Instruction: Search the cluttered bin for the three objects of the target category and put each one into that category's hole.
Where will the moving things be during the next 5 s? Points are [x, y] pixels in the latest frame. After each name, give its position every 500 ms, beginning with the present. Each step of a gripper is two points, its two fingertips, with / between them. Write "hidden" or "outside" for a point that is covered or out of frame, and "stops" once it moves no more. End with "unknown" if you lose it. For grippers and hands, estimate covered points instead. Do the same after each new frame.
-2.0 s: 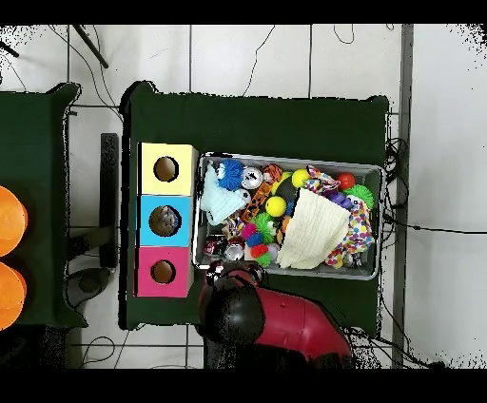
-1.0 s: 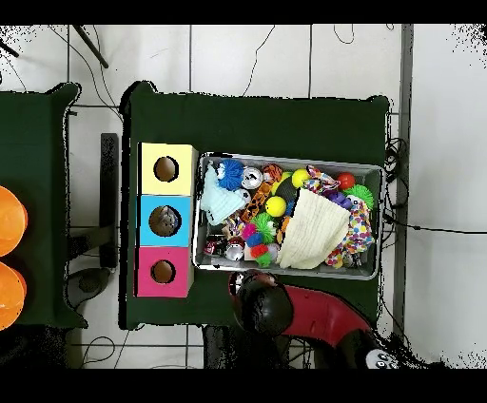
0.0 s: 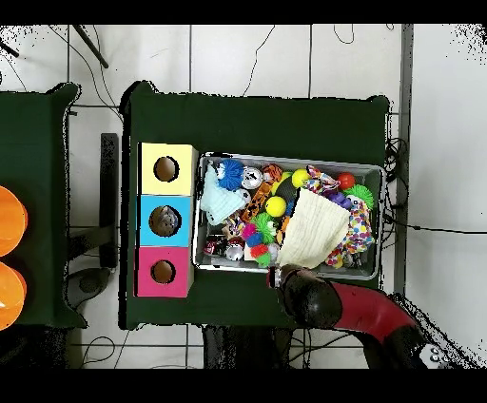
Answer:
small orange basketball: [291, 225] [291, 223] [291, 219] [288, 217] [289, 211] [291, 199] stops
robot gripper: [274, 262]/[297, 266] [277, 246]/[299, 252] [281, 237]/[302, 244] [280, 230]/[300, 237] [283, 220]/[303, 227] [289, 210]/[306, 221] [297, 206]/[312, 217] [304, 201]/[318, 214] [303, 200]/[318, 212] [298, 201]/[316, 211] [289, 205]/[310, 210]

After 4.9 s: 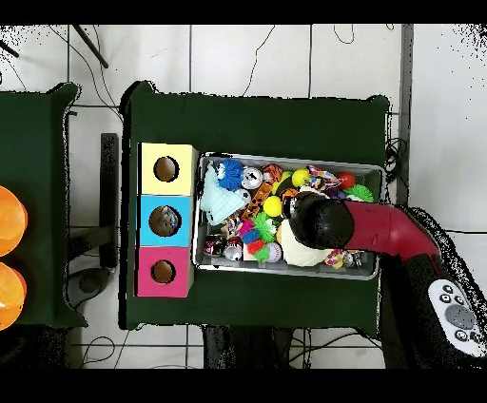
small orange basketball: [291, 199] [291, 198] [291, 198] [291, 198] [291, 199] [291, 200] [291, 200] [291, 199] [290, 197] [287, 193] [284, 192]
robot gripper: [289, 204]/[310, 210] [286, 208]/[309, 211] [291, 215]/[314, 217] [290, 225]/[311, 225] [285, 234]/[307, 233] [283, 242]/[304, 241] [282, 245]/[302, 244] [287, 243]/[297, 243] [288, 233]/[295, 233] [285, 221]/[292, 221] [281, 208]/[288, 208]

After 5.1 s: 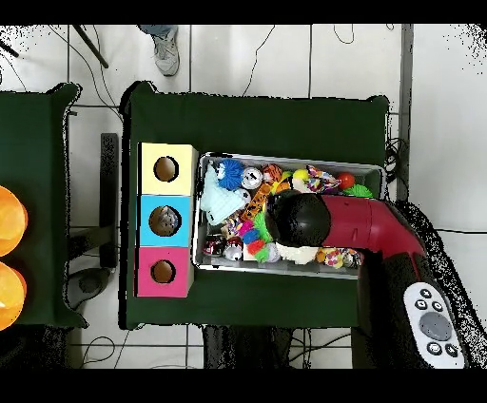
cream knitted cloth: [303, 223] [296, 216] [276, 203] [264, 204] [257, 208] [254, 212] [250, 215] [245, 217] stops
robot gripper: [280, 205]/[288, 205] [276, 197]/[284, 197] [257, 193]/[265, 193] [246, 201]/[253, 201] [244, 210]/[252, 210] [244, 216]/[252, 216] [242, 221]/[250, 221] [236, 225]/[247, 225] [231, 226]/[257, 228] [246, 229]/[275, 233] [269, 245]/[298, 250]

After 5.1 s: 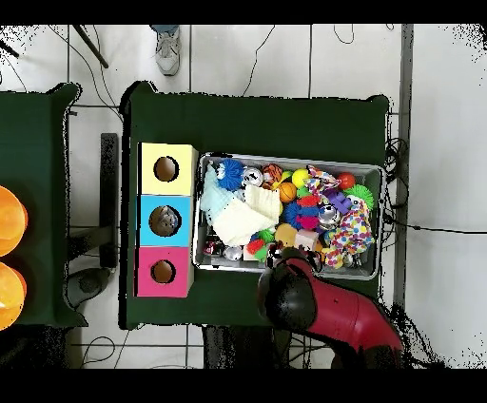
robot gripper: [274, 249]/[303, 254] [275, 265]/[303, 270] [280, 277]/[306, 283] [276, 288]/[300, 293] [275, 294]/[298, 298] [277, 293]/[300, 298] [281, 290]/[304, 295] [281, 286]/[304, 291] [279, 277]/[302, 281] [281, 270]/[303, 274] [282, 268]/[304, 272]

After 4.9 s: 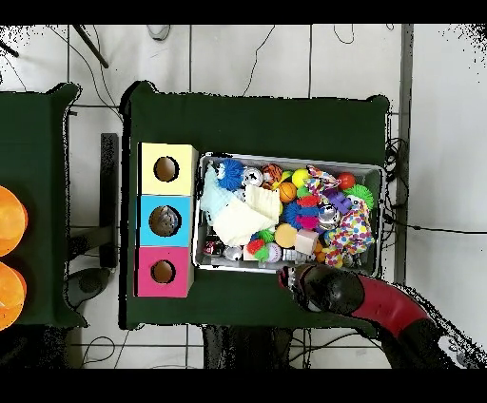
robot gripper: [282, 268]/[304, 272] [284, 266]/[306, 270] [289, 262]/[311, 267] [297, 258]/[318, 263] [301, 254]/[322, 259] [300, 256]/[320, 260] [300, 255]/[320, 260] [304, 253]/[323, 258] [308, 249]/[326, 255] [310, 248]/[328, 254] [316, 249]/[334, 253]

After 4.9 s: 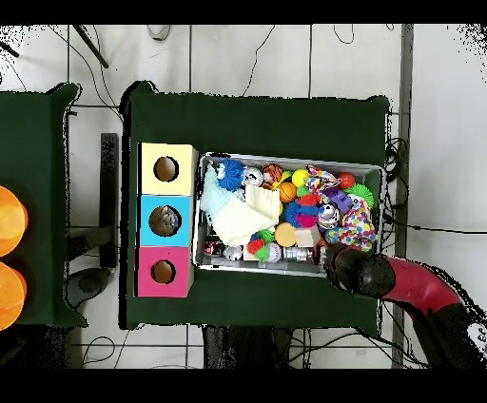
robot gripper: [315, 249]/[333, 253] [323, 252]/[342, 252] [330, 257]/[350, 255] [329, 260]/[348, 256] [325, 261]/[345, 256] [324, 260]/[345, 256] [324, 259]/[345, 255] [327, 259]/[348, 256] [327, 259]/[348, 256] [326, 258]/[347, 255] [325, 256]/[345, 252]

